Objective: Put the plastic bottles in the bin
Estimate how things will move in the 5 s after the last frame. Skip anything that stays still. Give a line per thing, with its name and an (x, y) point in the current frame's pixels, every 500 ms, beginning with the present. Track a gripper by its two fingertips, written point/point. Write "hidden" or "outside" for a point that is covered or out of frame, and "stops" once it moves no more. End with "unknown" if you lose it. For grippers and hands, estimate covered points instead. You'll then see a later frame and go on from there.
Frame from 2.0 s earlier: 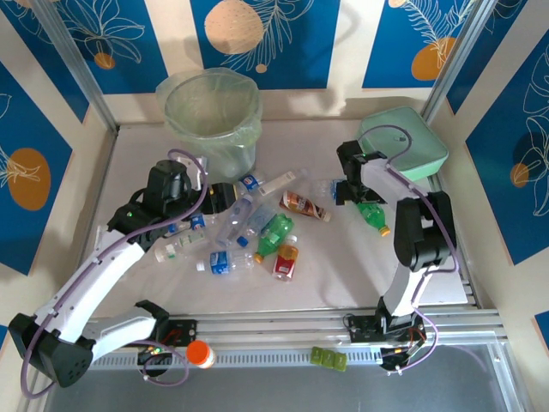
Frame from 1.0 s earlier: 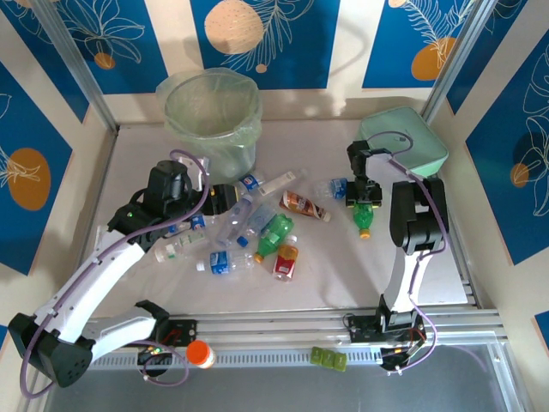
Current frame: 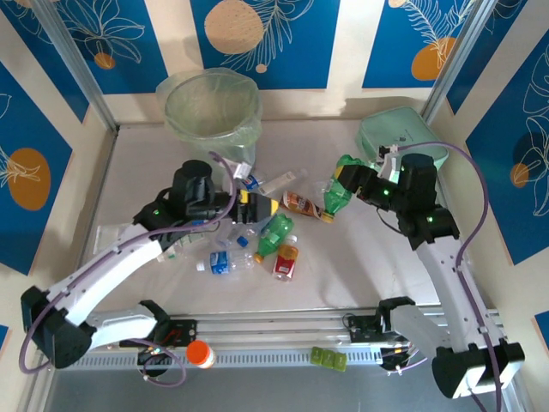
green soda bottle with yellow cap: (341, 186) (324, 182) (323, 182) (322, 180) (278, 127) (228, 95) hidden hidden hidden (223, 127) (224, 126)
robot's left gripper: (263, 200)/(276, 205) (300, 207)/(307, 216) (311, 215)/(316, 220) (313, 215)/(316, 218) (279, 171)/(285, 173) (230, 107)/(238, 103) (219, 118)/(223, 110) (231, 119)/(234, 111) (233, 121)/(237, 107) (221, 106)/(228, 93) (223, 164)/(233, 160)
robot's right gripper: (338, 172)/(348, 178) (324, 166)/(328, 171) (320, 166)/(322, 171) (324, 170)/(328, 175) (345, 172)/(357, 171) (345, 176)/(361, 177) (343, 170)/(361, 177) (340, 167)/(358, 177) (341, 166)/(358, 177) (332, 177)/(350, 184) (307, 207)/(332, 213)

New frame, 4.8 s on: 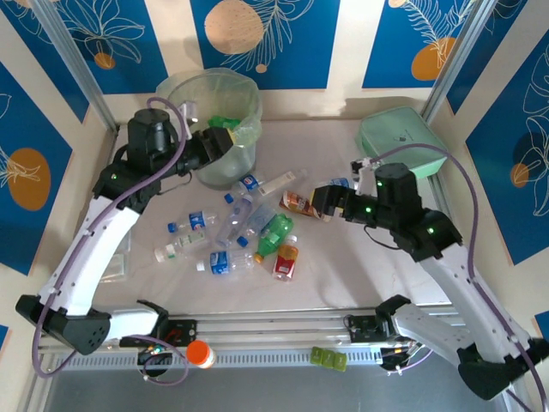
clear water bottle with blue label: (336, 189) (336, 189) (336, 189) (336, 188) (337, 183) (343, 169) (314, 182) (300, 195) (298, 199) (298, 197) (266, 160)
robot's left gripper: (223, 143)/(233, 137) (219, 173)/(230, 170) (219, 176)/(229, 173) (218, 176)/(228, 174) (218, 177)/(228, 174) (215, 175)/(228, 174) (241, 185)/(258, 187) (272, 199)/(291, 206) (292, 209)/(305, 216) (296, 213)/(304, 217) (283, 186)/(293, 189)
robot's right gripper: (313, 196)/(335, 200) (327, 202)/(351, 216) (342, 174)/(357, 200) (339, 172)/(348, 196) (337, 179)/(343, 196) (351, 151)/(358, 169) (313, 157)/(325, 167) (300, 191)/(312, 196) (300, 189)/(309, 194) (300, 188)/(309, 195) (317, 176)/(334, 186)

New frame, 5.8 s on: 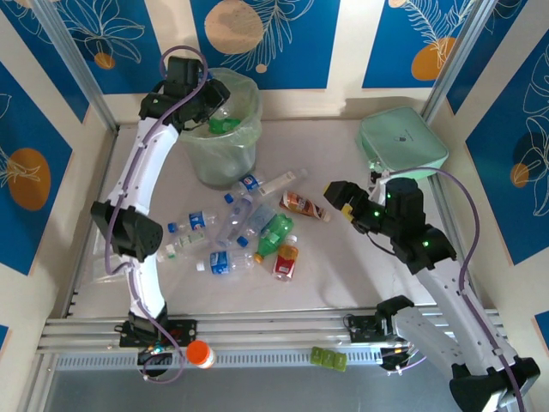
clear water bottle with blue label: (214, 100) (218, 113) hidden hidden hidden hidden hidden hidden hidden hidden hidden
robot's left gripper: (212, 106)/(223, 95) (214, 127)/(226, 112) (214, 125)/(228, 107) (202, 132)/(222, 120) (202, 190)/(222, 186) (198, 199)/(218, 198) stops
robot's right gripper: (325, 190)/(342, 207) (325, 198)/(343, 215) (327, 199)/(345, 217) (313, 204)/(335, 216) (286, 241)/(313, 245) (281, 244)/(303, 246) (283, 246)/(301, 248) (284, 247)/(304, 250) (287, 248)/(302, 249) (287, 252)/(309, 249) (284, 256)/(305, 255)

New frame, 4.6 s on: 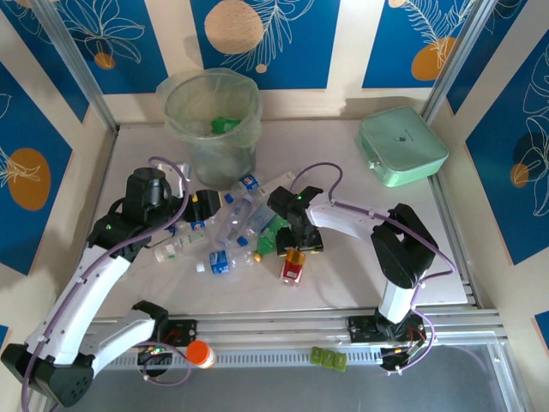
bottle with red and gold label: (293, 264) (291, 264) (290, 244) (284, 201) (299, 196) (300, 198) (299, 194) (294, 186) (267, 146) (220, 76) (209, 110)
robot's left gripper: (197, 198)/(219, 197) (197, 198)/(219, 197) (202, 196)/(224, 194) (252, 193)/(266, 196) (290, 193)/(287, 200) (296, 197)/(288, 205) (303, 205)/(296, 210) (301, 207)/(298, 211) (269, 160)/(272, 160) (221, 96)/(235, 88) (213, 120)/(223, 109)
robot's right gripper: (288, 253)/(311, 250) (286, 256)/(303, 255) (288, 233)/(302, 233) (287, 188)/(297, 186) (300, 184)/(306, 178) (303, 187)/(309, 179) (302, 182)/(309, 175) (299, 184)/(313, 171) (335, 173)/(359, 166) (326, 182)/(355, 181) (325, 191)/(353, 194)

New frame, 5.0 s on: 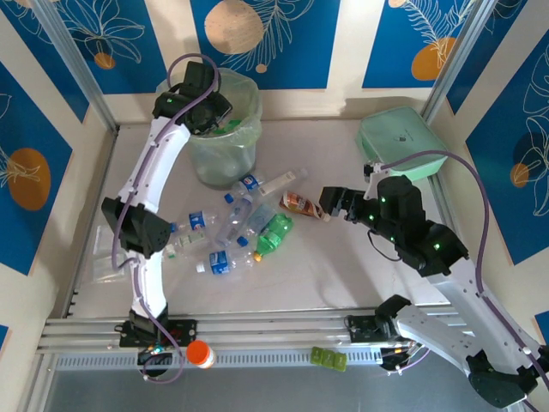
bottle with red and gold label: (209, 110) (213, 116) (215, 120) (217, 121) stops
brown coffee bottle: (305, 206) (305, 206) (305, 206) (305, 206) (305, 206) (306, 207) (310, 210) (314, 212) (310, 204) (303, 192) (297, 181)
robot's left gripper: (213, 120)/(223, 109) (217, 122)/(225, 111) (216, 126)/(228, 109) (207, 119)/(221, 100) (194, 167)/(209, 155) (196, 193)/(213, 187) (203, 196)/(222, 194) (202, 195)/(222, 194) (213, 193)/(232, 194) (254, 194)/(272, 199) (287, 197)/(296, 202)
robot's right gripper: (325, 191)/(354, 194) (317, 197)/(346, 201) (317, 198)/(346, 202) (316, 197)/(343, 200) (291, 212)/(318, 211) (291, 206)/(318, 196) (293, 204)/(315, 194) (303, 210)/(317, 206) (308, 186)/(323, 186) (299, 170)/(308, 174) (289, 174)/(295, 177)

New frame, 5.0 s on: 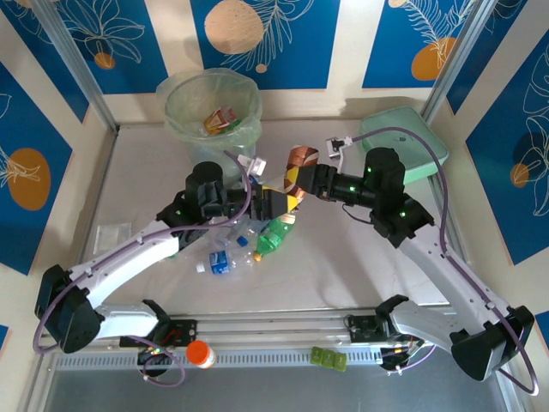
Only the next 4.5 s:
brown coffee bottle: (297, 181) (298, 182) (289, 169) (242, 105) (219, 102) (224, 102) (230, 100) hidden hidden hidden
robot's left gripper: (286, 197)/(296, 202) (300, 201)/(302, 203) (293, 191)/(295, 193) (244, 121)/(251, 117) (221, 110)/(228, 103) (224, 109)/(230, 101) (225, 117)/(237, 102) (207, 115)/(222, 100) (202, 175)/(221, 167) (197, 206)/(216, 204)
robot's right gripper: (289, 174)/(295, 177) (291, 175)/(298, 177) (297, 176)/(313, 180) (314, 177)/(332, 179) (315, 182)/(335, 186) (308, 196)/(328, 202) (307, 195)/(329, 199) (304, 195)/(327, 196) (287, 209)/(310, 221) (274, 224)/(297, 237)

